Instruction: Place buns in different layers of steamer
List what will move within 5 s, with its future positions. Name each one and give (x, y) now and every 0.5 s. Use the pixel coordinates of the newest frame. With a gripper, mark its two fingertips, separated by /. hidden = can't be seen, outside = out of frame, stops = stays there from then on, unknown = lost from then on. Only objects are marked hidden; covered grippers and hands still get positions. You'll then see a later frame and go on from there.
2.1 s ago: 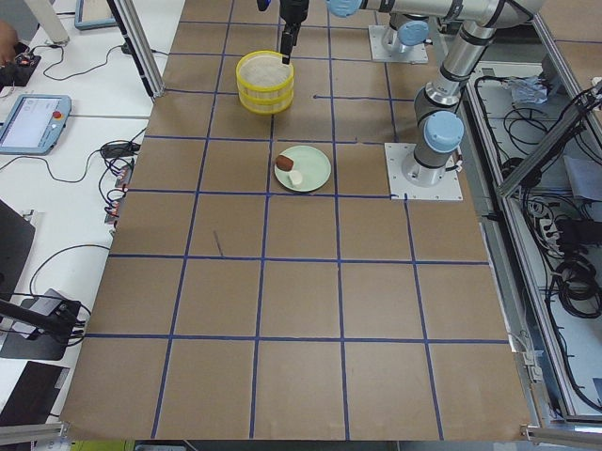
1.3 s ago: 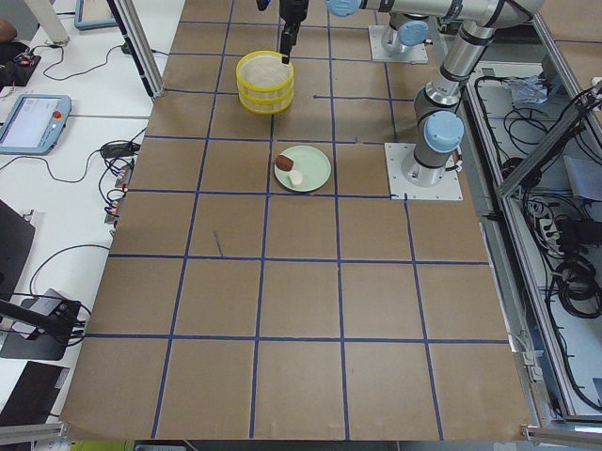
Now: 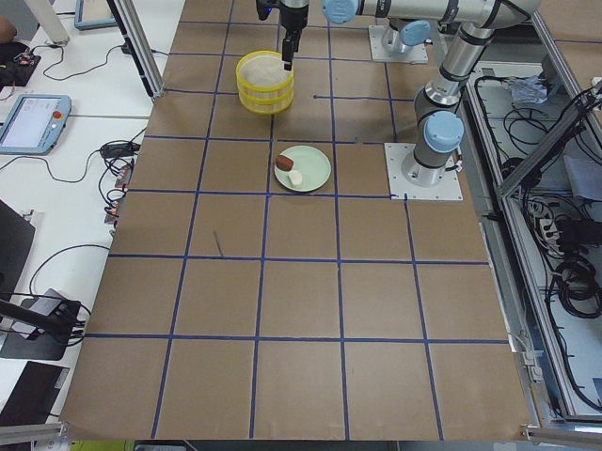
white bun: (295, 177) (295, 177) (295, 177) (295, 177) (295, 177) (295, 177) (295, 177) (290, 170) (280, 158) (271, 138) (264, 101)
yellow steamer layer: (264, 75) (264, 75) (264, 75) (267, 65) (270, 56) (271, 44) (270, 32) (270, 26) stops
robot's left gripper: (288, 72)/(294, 55) (290, 109)/(295, 93) (287, 149)/(293, 133) (286, 173)/(292, 158) (290, 179)/(297, 164) (294, 179)/(298, 170) (300, 181)/(303, 172) (299, 180)/(301, 176) (286, 173)/(286, 173) (276, 134)/(276, 133) (268, 100)/(268, 99)
robot's right gripper: (261, 22)/(262, 9) (263, 46)/(264, 33) (266, 61)/(267, 49) (267, 59)/(267, 56) (272, 48)/(272, 47) (269, 24)/(269, 23) (266, 13)/(266, 12) stops

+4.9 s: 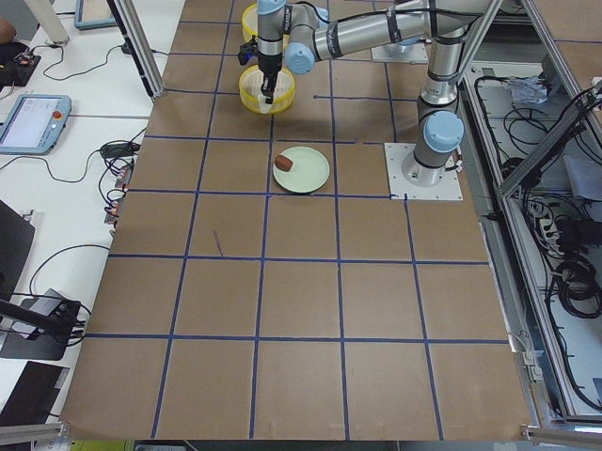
white bun: (265, 103) (257, 88) (255, 84) (256, 89) hidden hidden hidden hidden hidden hidden hidden
brown bun: (283, 163) (283, 163) (283, 163) (283, 163) (283, 163) (283, 163) (283, 163) (281, 160) (272, 149) (265, 135) (262, 110)
yellow steamer layer: (269, 24) (269, 24) (268, 24) (265, 24) (262, 46) (262, 57) (262, 64) (263, 70) stops
robot's left gripper: (270, 104)/(270, 104) (259, 84)/(259, 83) (258, 85)/(261, 78) (254, 93)/(264, 81) (263, 130)/(274, 118) (279, 154)/(289, 141) (281, 163)/(290, 150) (281, 167)/(289, 156) (279, 162)/(280, 161) (265, 131)/(266, 130) (261, 93)/(262, 92)
robot's right gripper: (267, 9)/(266, 8) (267, 10)/(267, 8) (267, 9)/(267, 8) (267, 9)/(267, 8) (268, 29)/(268, 28) (265, 50)/(265, 49) (268, 55)/(268, 54) stops

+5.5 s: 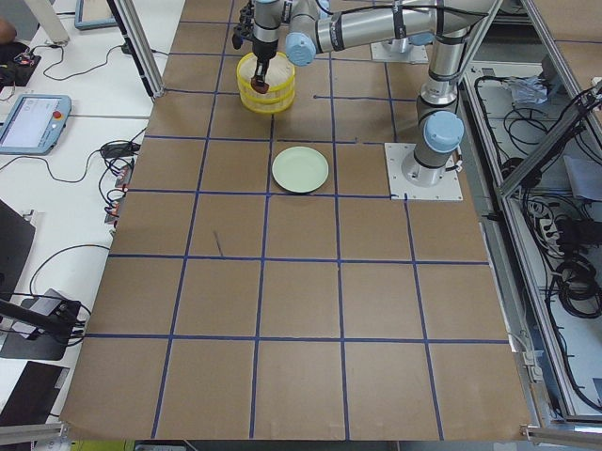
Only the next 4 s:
brown bun: (260, 86) (260, 86) (261, 76) (263, 70) (265, 65) (267, 64) (272, 76) stops
robot's left gripper: (261, 87)/(261, 86) (261, 87)/(261, 85) (262, 78)/(263, 76) (263, 74)/(263, 72) (265, 65)/(265, 64) (267, 65)/(267, 57) (266, 68)/(266, 49) (254, 90)/(262, 77) (250, 102)/(259, 90)
robot's right gripper: (271, 58)/(271, 56) (270, 56)/(271, 55) (272, 57)/(273, 55) (269, 34)/(273, 25) outside outside outside stops

